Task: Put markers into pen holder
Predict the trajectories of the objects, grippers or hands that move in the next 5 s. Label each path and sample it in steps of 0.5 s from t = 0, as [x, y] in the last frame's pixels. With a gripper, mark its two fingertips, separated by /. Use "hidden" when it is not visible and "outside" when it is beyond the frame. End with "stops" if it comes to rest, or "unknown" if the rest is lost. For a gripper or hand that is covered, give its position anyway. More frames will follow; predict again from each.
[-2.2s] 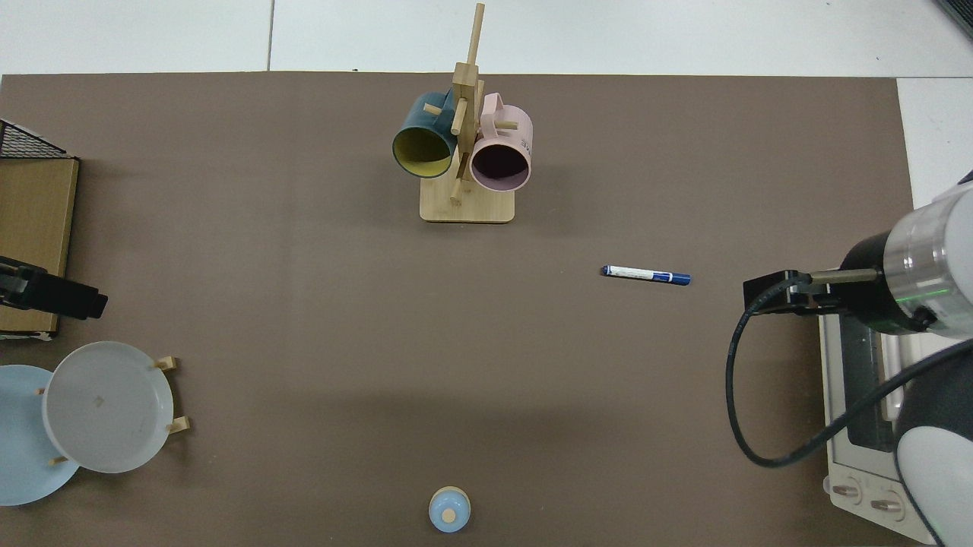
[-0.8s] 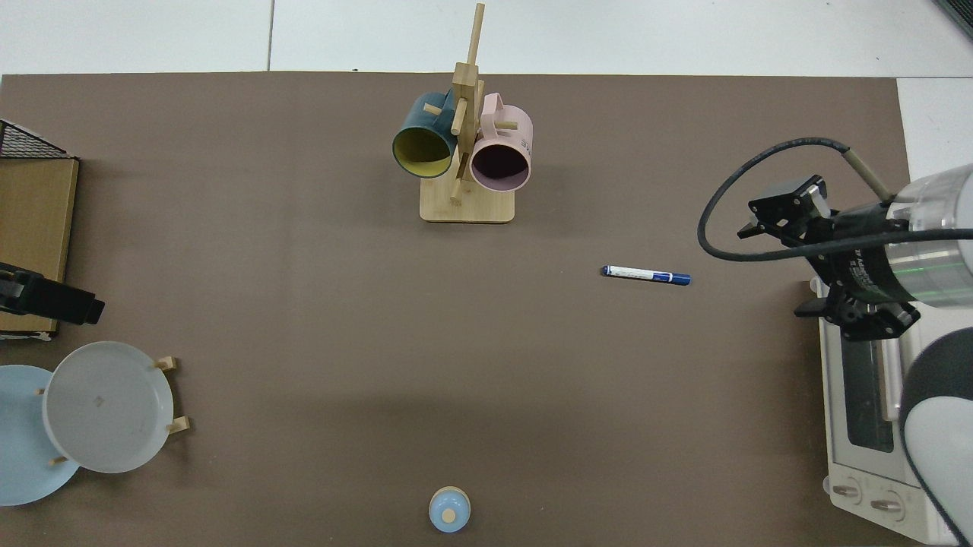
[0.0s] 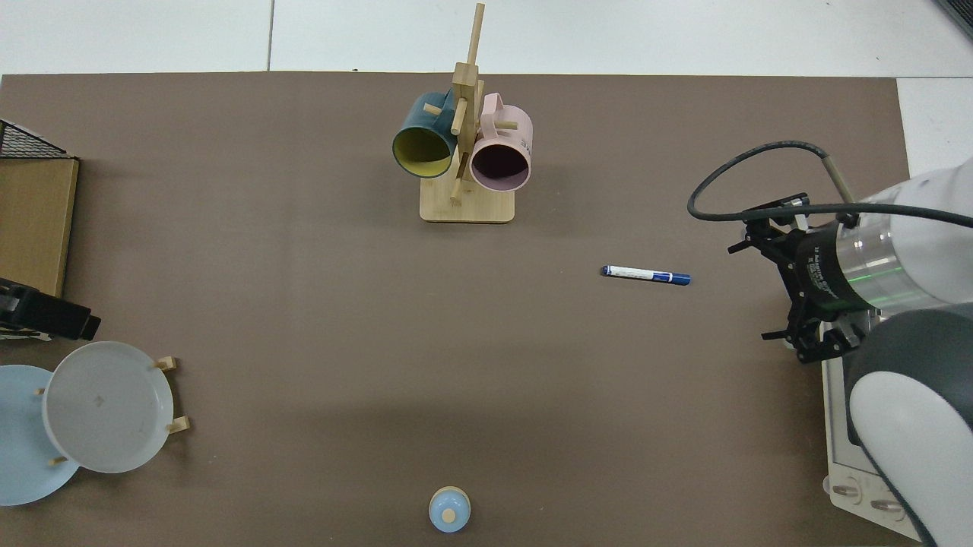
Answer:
white marker with blue cap: [646, 275] [646, 275] [646, 275] [646, 275] [646, 275] [646, 275] [646, 273] [647, 263] [657, 263] [693, 269] [714, 297]
robot's left gripper: [90, 330]/[4, 308] [88, 336]/[2, 315] [87, 339]/[1, 318] [86, 346]/[0, 325] [87, 354]/[1, 333] stops
robot's right gripper: [768, 332]/[736, 254] [732, 306]/[707, 237] [691, 301]/[676, 241] [668, 290]/[656, 235] [653, 283]/[644, 231] [651, 281]/[643, 235] [653, 284]/[646, 242] [653, 272]/[650, 258] [662, 266]/[660, 256] [702, 273]/[699, 262] [730, 304]/[726, 291]

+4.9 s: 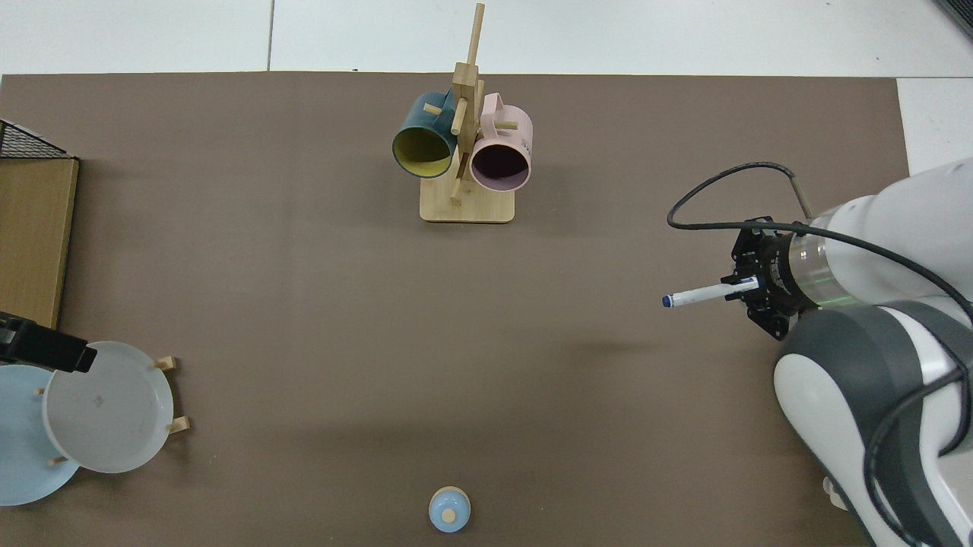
white marker with blue cap: [722, 290] [665, 331] [575, 366] [552, 365] [549, 368] [522, 386] [510, 386] stops
robot's left gripper: [86, 362]/[1, 341] [106, 361]/[26, 335] [176, 337]/[103, 294] [262, 331]/[215, 260] [324, 361]/[293, 275] [413, 381]/[394, 294] [490, 409]/[474, 327] [502, 415]/[487, 345] [504, 394]/[495, 354] [509, 388]/[504, 367] [508, 384]/[505, 370]
robot's right gripper: [731, 296]/[728, 284] [678, 335]/[674, 321] [586, 373]/[583, 358] [568, 372]/[566, 357] [567, 373]/[565, 358] [546, 389]/[543, 374] [541, 388]/[538, 373] [540, 386]/[537, 371] [540, 385]/[537, 370] stops

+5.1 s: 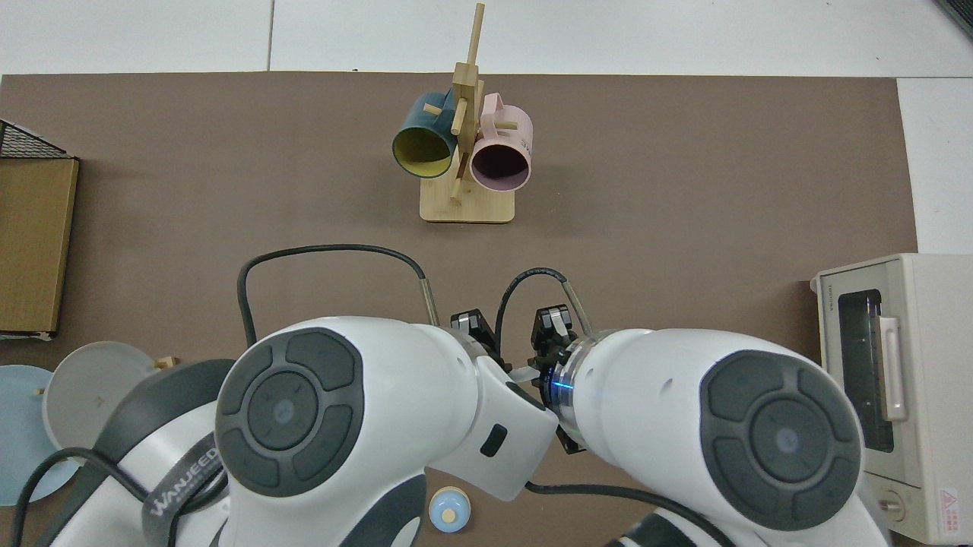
white marker with blue cap: [509, 378] [502, 370] [507, 338] [431, 302] [356, 299] [254, 305] [103, 296] hidden hidden hidden hidden
robot's left gripper: [507, 383]/[504, 369] [504, 378]/[499, 364] [480, 358]/[474, 346] [401, 319]/[394, 308] [321, 331]/[314, 319] [193, 337]/[183, 326] [45, 335]/[33, 323] outside outside outside outside
robot's right gripper: [542, 385]/[536, 358] [567, 406]/[543, 326] [628, 399]/[576, 333] [710, 356]/[637, 315] [783, 323]/[698, 311] [812, 285]/[724, 289] [810, 283]/[722, 290] [811, 286]/[722, 293] [811, 287]/[722, 293] [832, 286]/[741, 291] [846, 291]/[754, 294]

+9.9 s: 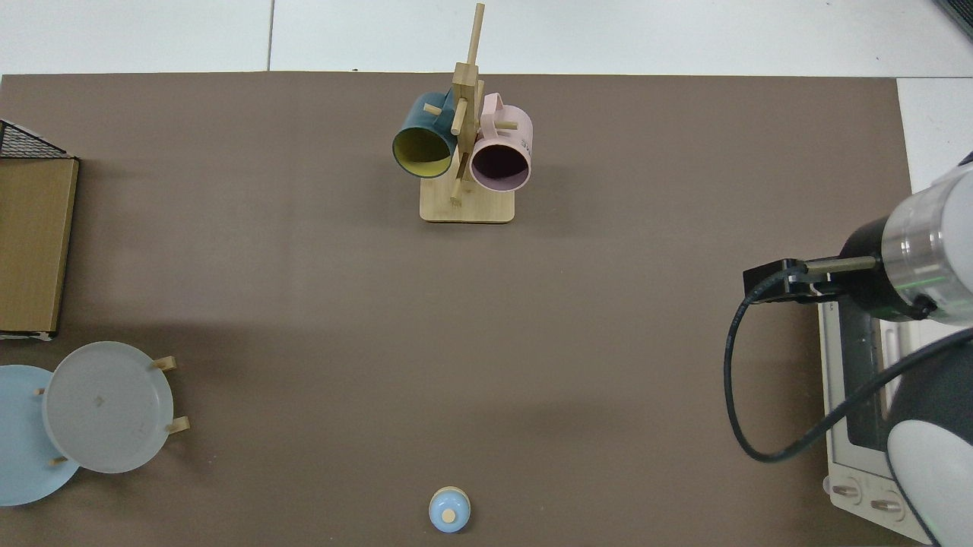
robot's left gripper: outside outside outside outside outside outside outside outside [114, 337]/[45, 283] [161, 333]/[85, 295] [125, 305]/[43, 274]

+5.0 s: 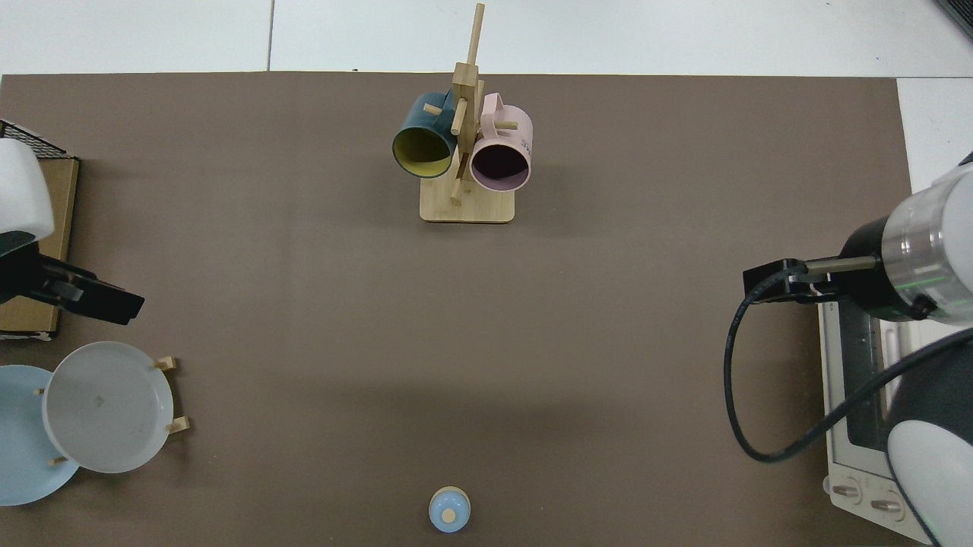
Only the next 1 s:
robot's left gripper: [133, 306]/[51, 275] [74, 304]/outside [58, 300]/outside

